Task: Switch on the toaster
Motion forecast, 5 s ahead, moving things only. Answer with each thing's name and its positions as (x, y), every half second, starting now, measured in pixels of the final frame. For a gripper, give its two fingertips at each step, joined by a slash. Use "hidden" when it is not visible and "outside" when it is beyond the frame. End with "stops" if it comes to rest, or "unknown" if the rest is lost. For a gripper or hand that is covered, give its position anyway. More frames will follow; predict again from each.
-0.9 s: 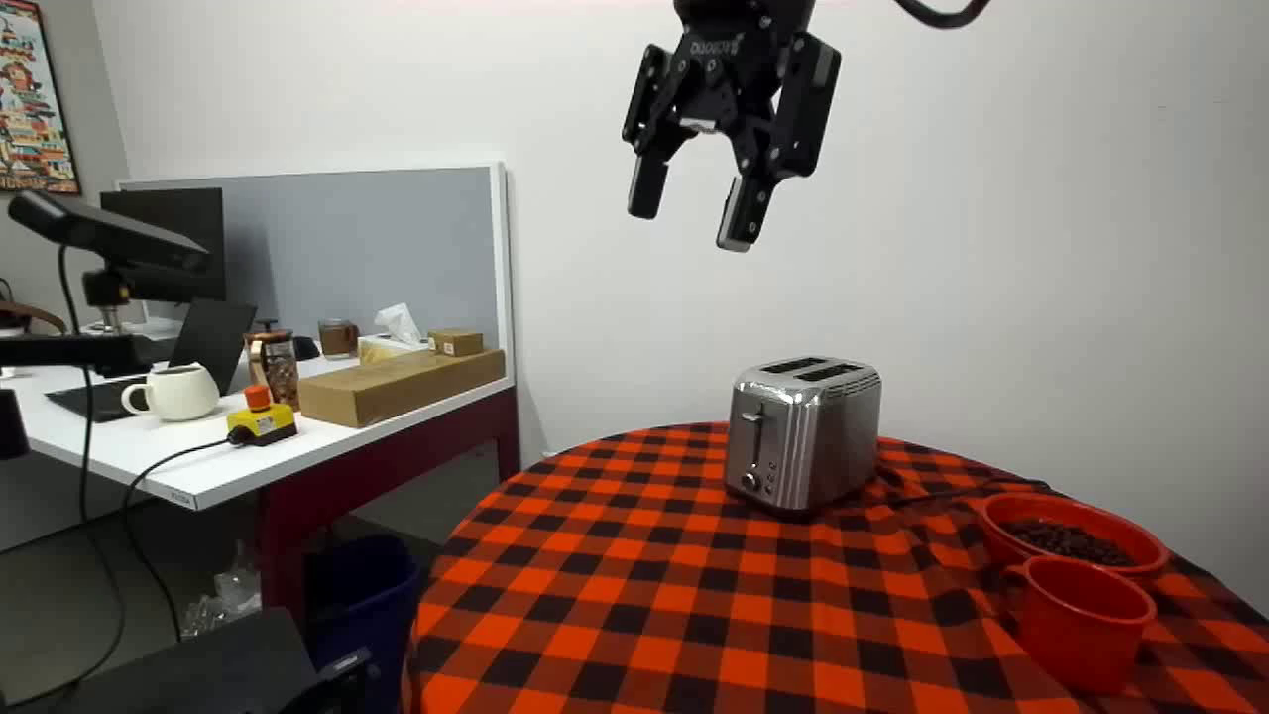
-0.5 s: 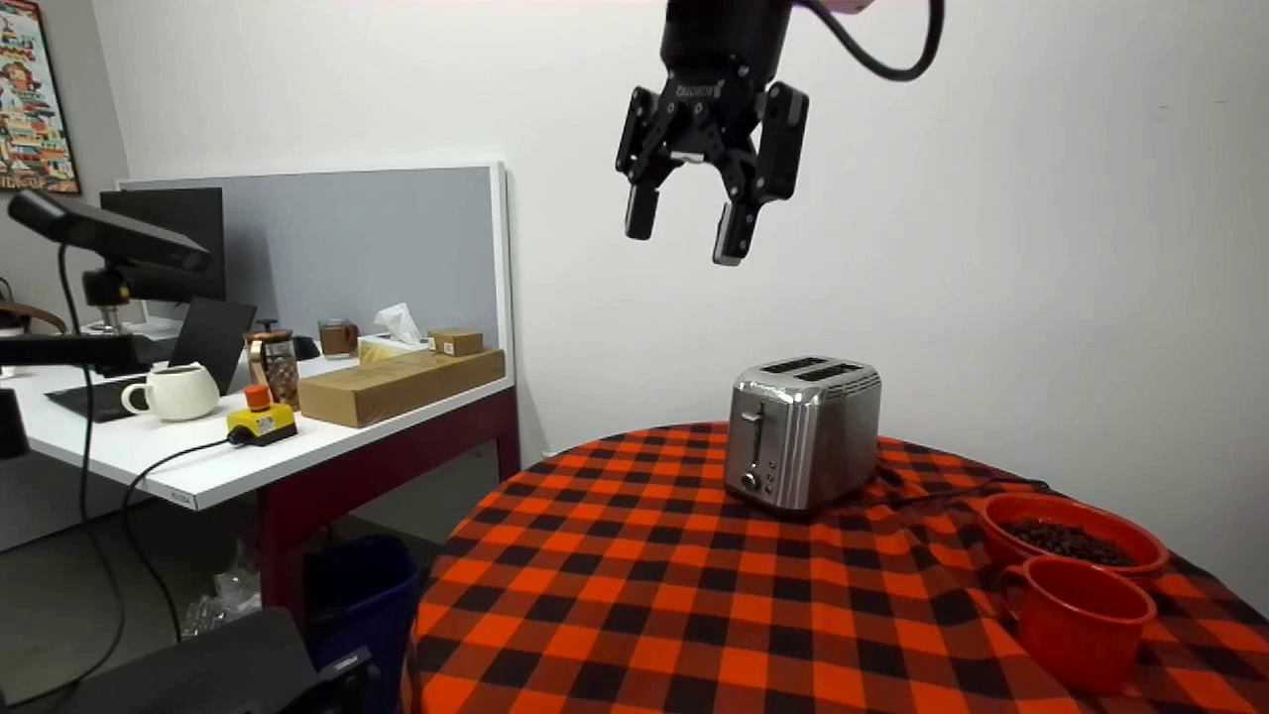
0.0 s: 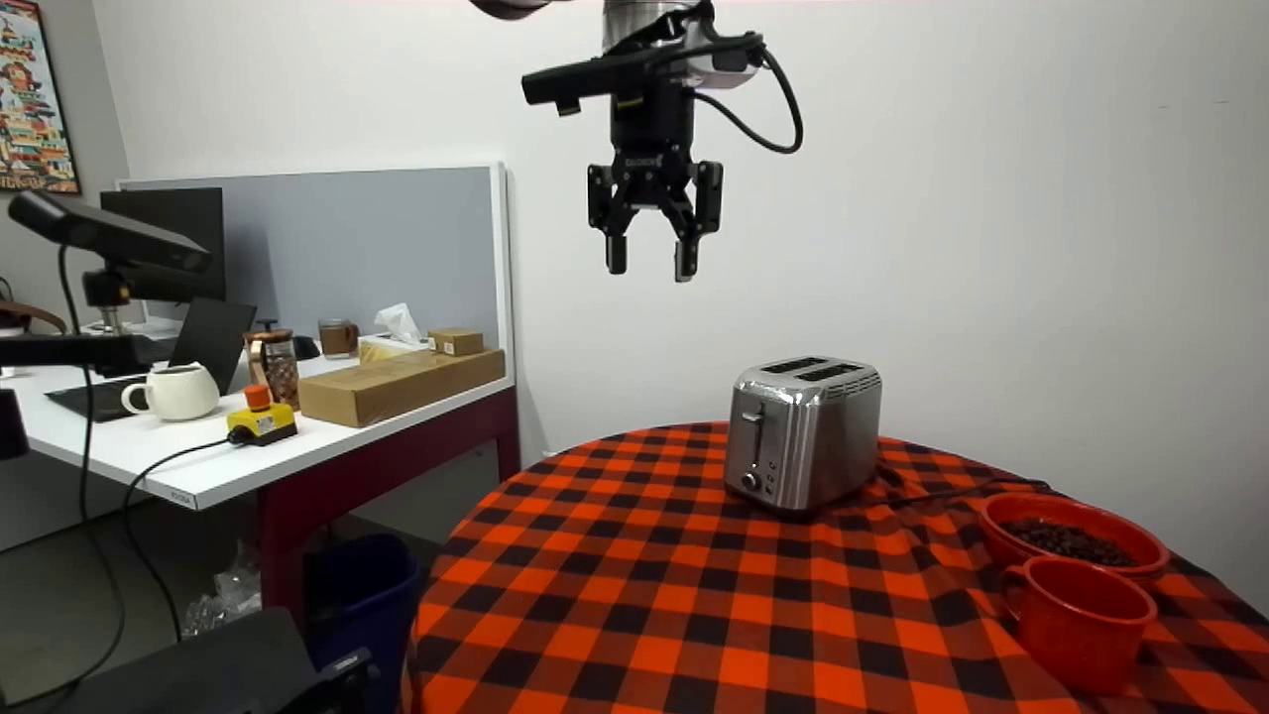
toaster lever: (749, 416) (749, 416) (749, 416) (749, 416) (749, 416) (749, 432) (749, 448) (749, 462) stops
gripper: (683, 282)/(621, 274) (713, 318)/(692, 318) (753, 365)/(752, 365) (762, 392)/(761, 392) (753, 409)/(753, 409) (752, 427)/(751, 427) (750, 452)/(750, 452) (751, 461)/(750, 461) (753, 462)/(749, 461) (767, 448)/(733, 435) (754, 399)/(695, 382)

